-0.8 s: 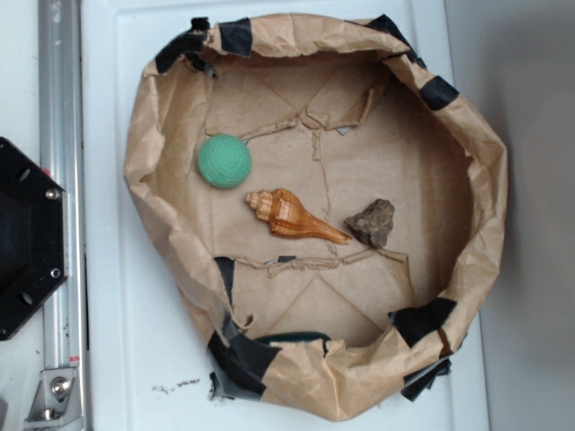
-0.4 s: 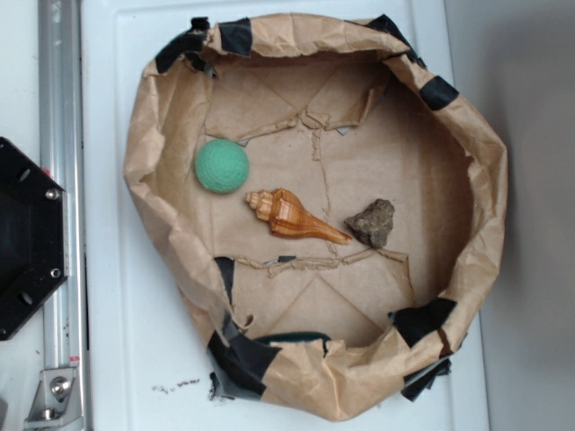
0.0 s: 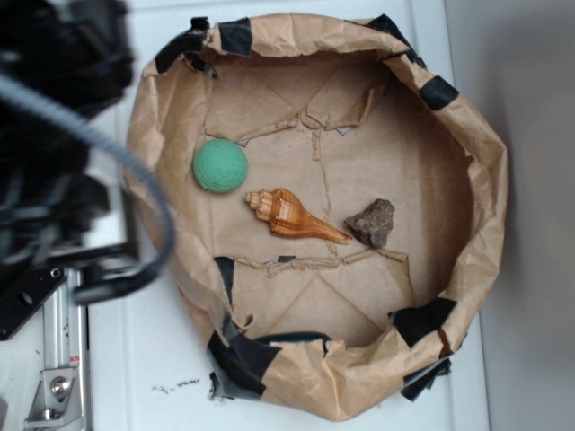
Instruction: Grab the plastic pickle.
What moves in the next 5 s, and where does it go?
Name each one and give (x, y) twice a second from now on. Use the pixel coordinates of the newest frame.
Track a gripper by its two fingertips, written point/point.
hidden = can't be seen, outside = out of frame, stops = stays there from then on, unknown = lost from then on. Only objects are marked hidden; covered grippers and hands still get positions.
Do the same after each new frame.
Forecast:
dark green plastic pickle: (291, 347) (291, 347) (291, 347) hidden hidden hidden hidden hidden (261, 303) (261, 303) hidden
green dimpled ball: (220, 166) hidden (220, 166) hidden hidden hidden (234, 168) stops
black robot gripper: (40, 148)/(112, 153) (175, 159)/(247, 163) (246, 186)/(313, 195) (271, 237)/(334, 250) (276, 302)/(336, 316) (282, 328)/(338, 350) (280, 321)/(331, 341) (284, 253)/(339, 273) (292, 144)/(358, 166) (235, 219)/(295, 248) (241, 282)/(285, 314)

